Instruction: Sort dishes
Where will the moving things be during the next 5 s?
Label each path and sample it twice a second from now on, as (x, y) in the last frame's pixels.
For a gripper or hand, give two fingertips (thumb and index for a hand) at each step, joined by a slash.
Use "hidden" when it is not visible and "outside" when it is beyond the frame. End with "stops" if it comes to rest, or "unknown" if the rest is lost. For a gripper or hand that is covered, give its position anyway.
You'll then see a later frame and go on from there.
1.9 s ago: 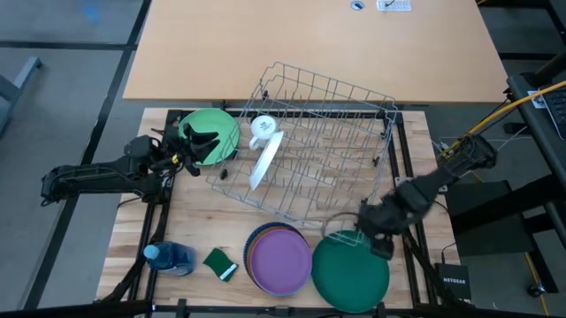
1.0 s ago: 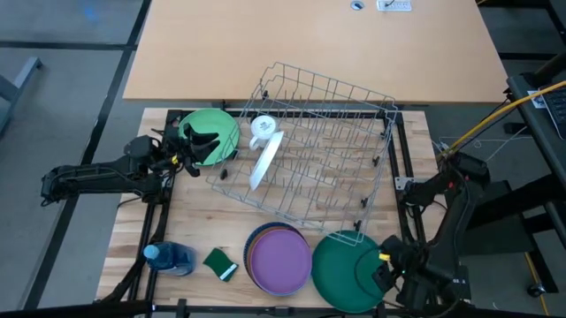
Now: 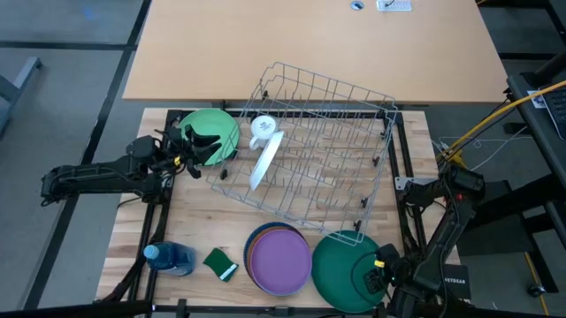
large dark green plate: (350, 271) (350, 271) (348, 290) (344, 306) (339, 312) (330, 313) (308, 300) (284, 257) (280, 229) (293, 184) (318, 215)
robot's left gripper: (221, 138)/(222, 144) (221, 138)/(222, 144) (221, 138)/(222, 144) (221, 138)/(222, 144) (221, 138)/(222, 144) (221, 137)/(222, 144) (206, 154)/(203, 164) (199, 163)/(195, 173) (199, 162)/(195, 173) (199, 159)/(197, 170) (200, 155)/(198, 167)
robot's right gripper: (373, 276)/(389, 269) (375, 278)/(387, 272) (379, 286)/(381, 285) (378, 291)/(378, 291) (375, 303)/(376, 303) (369, 313)/(369, 313) (344, 302)/(344, 302) (316, 256)/(316, 256) (318, 207)/(318, 206) (336, 151)/(337, 150) (332, 155)/(332, 154)

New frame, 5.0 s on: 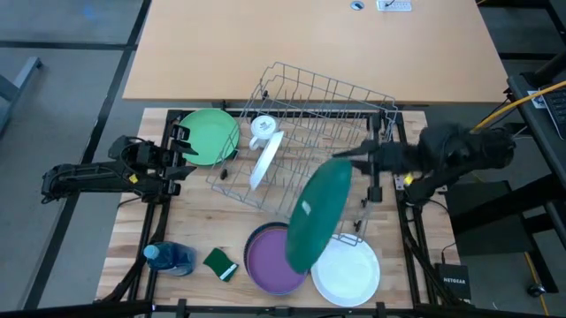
large dark green plate: (318, 215) (305, 163) (294, 100) (294, 78) (297, 72) (296, 69) (294, 70) (294, 74) (294, 82) (294, 88) (294, 93)
human hand: outside outside outside outside outside (370, 251)/(377, 238) (366, 239)/(373, 227) (363, 234)/(370, 223) (360, 236)/(366, 226) (353, 243)/(358, 233) (346, 250)/(349, 239)
robot's left gripper: (200, 155)/(198, 167) (219, 147)/(219, 158) (225, 147)/(226, 158) (227, 148)/(228, 158) (228, 149)/(229, 159) stops
robot's right gripper: (332, 155)/(332, 154) (322, 108)/(322, 107) (318, 61)/(319, 60) (317, 45)/(317, 44) (322, 35)/(322, 35) (319, 35)/(319, 35) (311, 41)/(311, 40) (311, 45)/(311, 44) (311, 52)/(311, 51) (310, 60)/(310, 59) (305, 65)/(305, 61)

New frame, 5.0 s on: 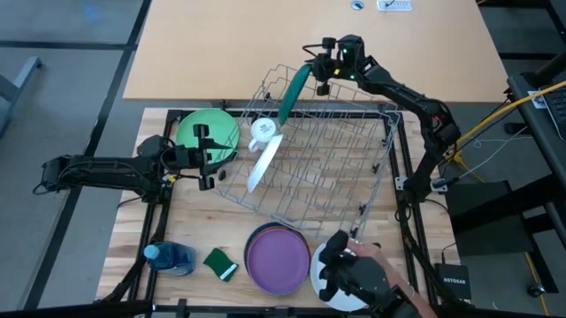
large dark green plate: (294, 94) (294, 99) (296, 103) stops
human hand: (346, 251)/(348, 239) (348, 258)/(345, 244) (352, 267)/(349, 250) (355, 275)/(349, 257) (360, 278)/(355, 259) (360, 278)/(355, 259) outside outside outside outside outside
robot's left gripper: (232, 149)/(233, 160) (232, 149)/(233, 160) (232, 149)/(233, 160) (233, 150)/(234, 161) (234, 150)/(234, 161) (234, 150)/(234, 161) (234, 150)/(234, 161) (234, 150)/(234, 161) (234, 150)/(234, 161) (222, 118)/(225, 125) (201, 96)/(208, 99)
robot's right gripper: (305, 65)/(306, 61) (307, 71)/(308, 65) (314, 75)/(315, 68) (316, 79)/(316, 72) (322, 81)/(321, 74) (320, 77)/(320, 70) (324, 86)/(324, 78) (323, 93)/(324, 86) (315, 124)/(316, 116) (307, 165)/(308, 156) (307, 175)/(307, 167)

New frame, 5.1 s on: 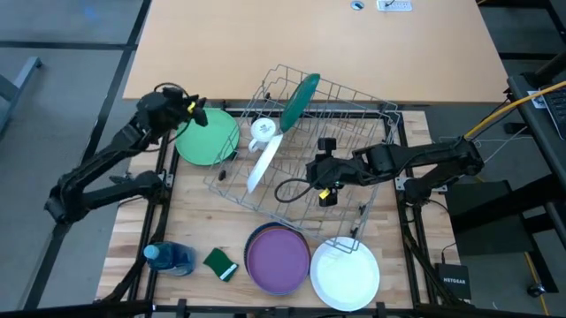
white plate: (264, 163) (264, 163) (264, 163) (264, 163) (264, 163) (264, 163) (271, 161) (276, 160) stops
robot's left gripper: (199, 96)/(205, 99) (198, 106)/(205, 107) (204, 116)/(211, 118) (200, 143)/(205, 148) (203, 155)/(206, 161) (206, 161)/(208, 167) (216, 158)/(218, 164) (223, 158)/(226, 164) (206, 159)/(208, 166) stops

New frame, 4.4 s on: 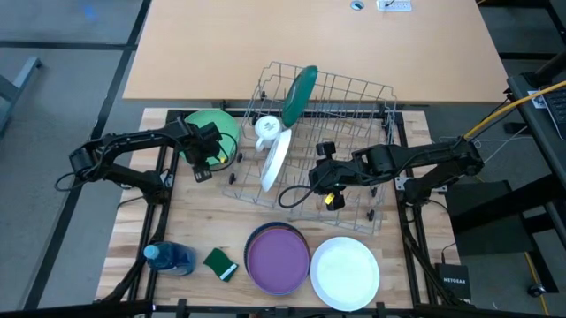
light green plate: (209, 136) (208, 137) (208, 137) (206, 139) (202, 141) (198, 143) (196, 145) (195, 143) (195, 135) (195, 119) (205, 118)
robot's left gripper: (202, 163)/(204, 169) (203, 162)/(205, 168) (203, 164)/(204, 170) (203, 166)/(204, 167) (201, 168)/(201, 168) (201, 170)/(202, 171) (202, 173)/(202, 173) (202, 166)/(203, 166) (203, 154)/(203, 154) (202, 141)/(202, 141) (202, 141)/(202, 141)
robot's right gripper: (312, 181)/(311, 172) (312, 181)/(311, 172) (312, 181)/(311, 172) (312, 181)/(311, 172) (312, 181)/(311, 172) (312, 181)/(311, 172) (312, 181)/(311, 172) (312, 181)/(311, 172) (312, 181)/(311, 172) (307, 179)/(305, 170) (294, 156)/(293, 148)

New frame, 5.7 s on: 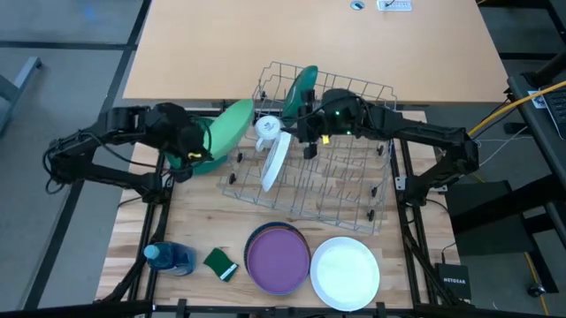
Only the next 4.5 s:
light green plate: (226, 131) (240, 138) (239, 151) (240, 167) (242, 185) (243, 191) (246, 192) (247, 190) (245, 187) (244, 184)
robot's left gripper: (214, 158)/(214, 158) (218, 168)/(218, 168) (210, 178)/(210, 178) (207, 193)/(207, 193) (199, 210)/(199, 210) (197, 214)/(197, 214) (200, 214)/(200, 214) (201, 213)/(201, 213) (201, 213)/(201, 213) (216, 189)/(213, 196)
robot's right gripper: (281, 129)/(280, 120) (279, 125)/(279, 116) (287, 138)/(284, 128) (296, 150)/(291, 140) (292, 158)/(286, 149) (294, 167)/(287, 159) (295, 175)/(287, 168) (301, 189)/(291, 182) (293, 197)/(291, 195) (288, 192)/(287, 192)

